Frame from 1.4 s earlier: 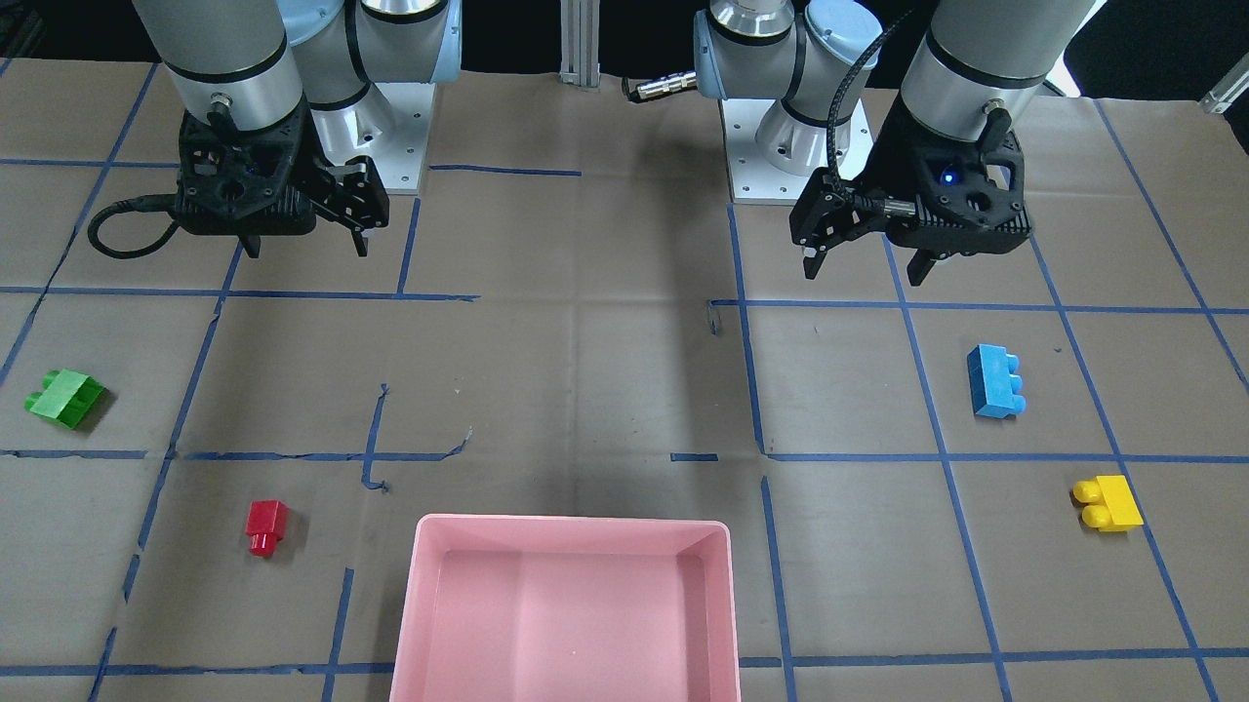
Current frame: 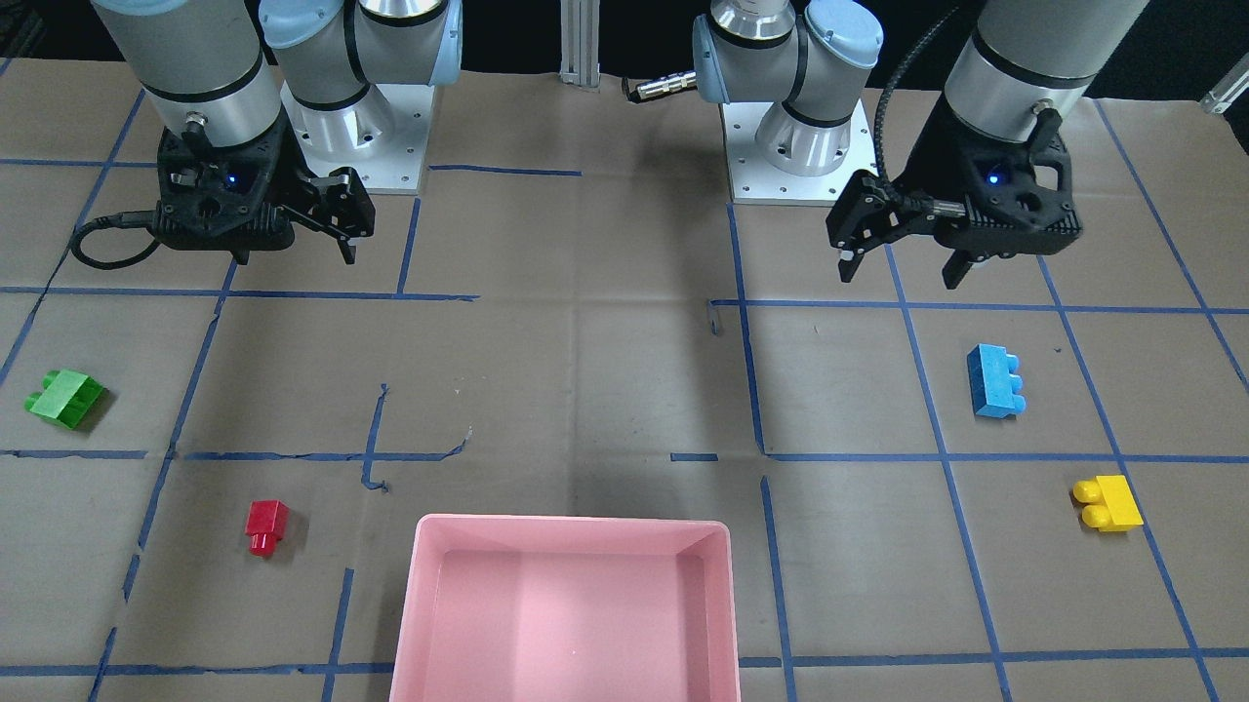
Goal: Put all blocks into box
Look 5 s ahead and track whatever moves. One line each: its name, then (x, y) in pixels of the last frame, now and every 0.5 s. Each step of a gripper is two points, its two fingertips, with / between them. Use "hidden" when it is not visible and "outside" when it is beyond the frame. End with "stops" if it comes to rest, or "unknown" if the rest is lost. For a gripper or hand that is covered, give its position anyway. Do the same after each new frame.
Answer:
green block: (66, 400) (66, 400) (66, 400) (66, 400) (66, 400) (66, 400) (66, 400) (66, 400) (66, 400) (64, 400) (43, 390)
blue block: (997, 380) (997, 380) (997, 380) (997, 380) (997, 380) (997, 380) (997, 380) (997, 380) (998, 381) (1002, 382) (1027, 396)
robot's left gripper: (947, 286)/(853, 281) (1117, 292)/(1026, 280) (1200, 277)/(1116, 258) (1157, 302)/(1082, 284) (1109, 346)/(1039, 330) (1067, 389)/(1004, 374) (1036, 395)/(978, 378) (1024, 392)/(968, 375) (1021, 396)/(972, 381) (1018, 398)/(979, 387) (1064, 402)/(1021, 391)
robot's right gripper: (348, 257)/(251, 257) (348, 259)/(252, 259) (328, 259)/(231, 261) (157, 249)/(56, 254) (21, 277)/outside (53, 354)/outside (68, 388)/outside (78, 395)/(7, 392) (88, 392)/(19, 387) (91, 391)/(26, 386) (84, 392)/(34, 389)

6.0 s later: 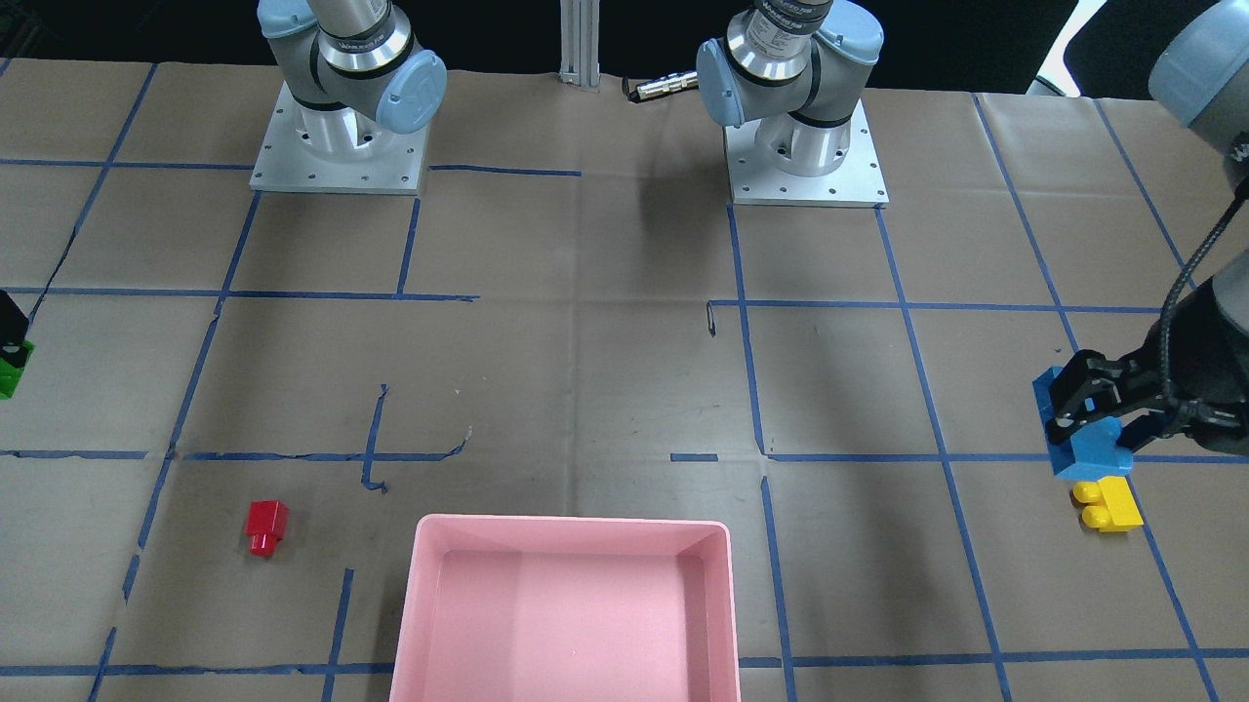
green block: (0, 369) (143, 423) (276, 491) (409, 560) (515, 614) stops
blue block: (1081, 423) (891, 553) (796, 575) (705, 594) (632, 608) stops
red block: (267, 526) (267, 526) hidden hidden hidden hidden hidden (266, 527) (264, 528) (262, 528) (233, 501)
robot's left gripper: (1107, 452)/(1045, 442) (928, 569)/(862, 567) (731, 597)/(670, 601) (709, 597)/(643, 602) (814, 602)/(719, 613) (1023, 583)/(930, 589) (1214, 519)/(1129, 526) outside/(1190, 481) (1220, 488)/(1145, 487) (1168, 500)/(1099, 498) (1146, 507)/(1080, 504)
robot's right gripper: (23, 362)/outside (172, 406)/(110, 432) (390, 517)/(339, 566) (479, 571)/(431, 630) (488, 551)/(420, 635) (377, 500)/(292, 568) (285, 461)/(188, 480) (290, 495)/(208, 493) (300, 515)/(224, 511) (293, 516)/(243, 514) (275, 517)/(245, 516)

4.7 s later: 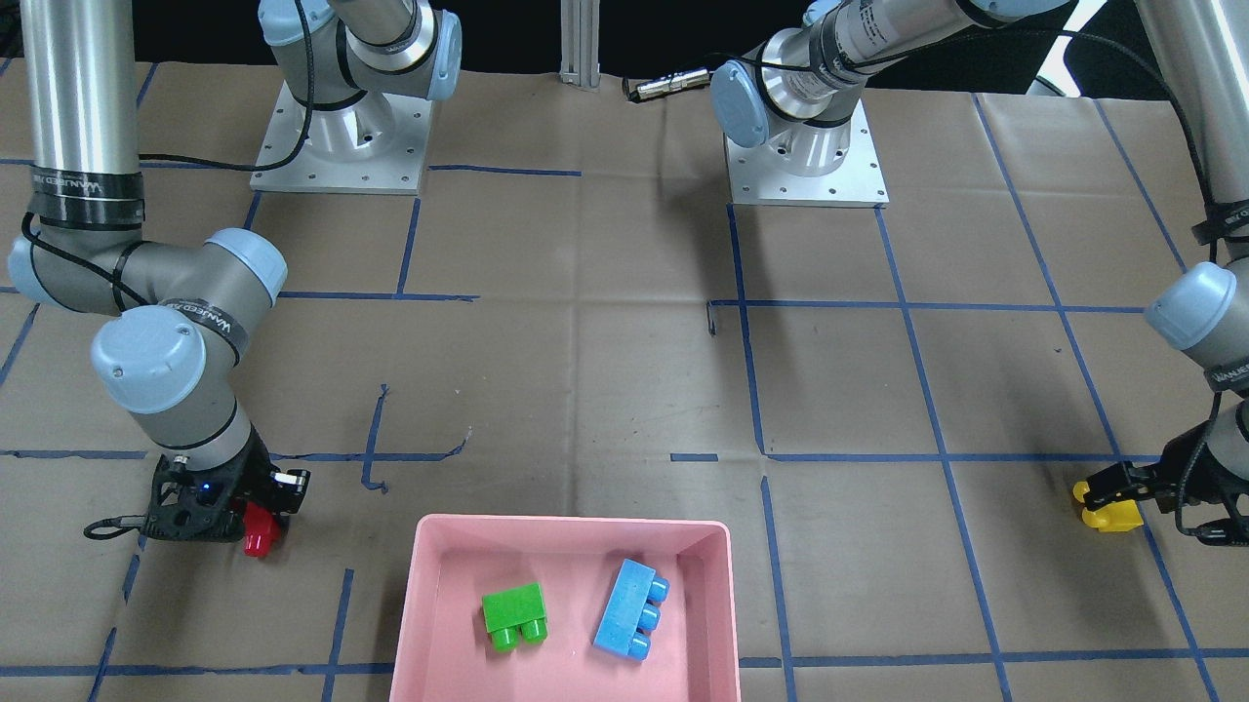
red block: (262, 528) (219, 488) (221, 464) (351, 500) (498, 589) (532, 657) (468, 700) stops
yellow block: (1108, 503) (1111, 504) (1116, 505) (1139, 500) (1185, 481) (1114, 509) (936, 576) (796, 599) (655, 621) (644, 633) (686, 639)
robot's left gripper: (1158, 504)/(1090, 502) (1142, 507)/(1077, 504) (1132, 506)/(1087, 505) (1155, 501)/(1111, 500) (1226, 466)/(1173, 462) (1164, 512)/(1106, 509) (951, 577)/(894, 583) (759, 609)/(698, 616) (650, 618)/(593, 626) (662, 615)/(579, 626) (802, 573)/(701, 583)
robot's right gripper: (284, 517)/(252, 516) (264, 507)/(233, 506) (225, 436)/(187, 436) (393, 492)/(354, 502) (562, 607)/(527, 621) (592, 601)/(504, 637) (538, 558)/(443, 592) (379, 354)/(272, 377) (376, 225)/(278, 237) (381, 212)/(286, 224) (375, 200)/(277, 212)

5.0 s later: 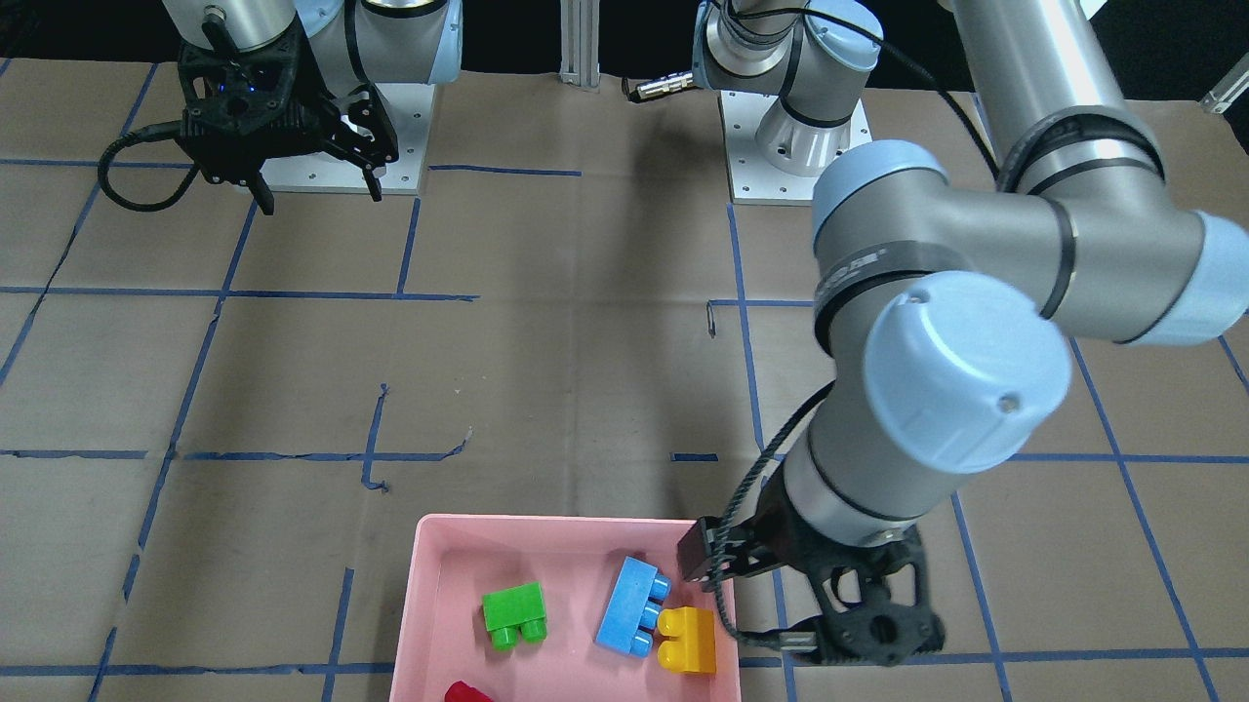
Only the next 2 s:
robot's left gripper: (805, 571)/(704, 581) (880, 388)/(784, 388) (870, 288)/(781, 285) (910, 287)/(818, 287) (910, 287)/(815, 287)

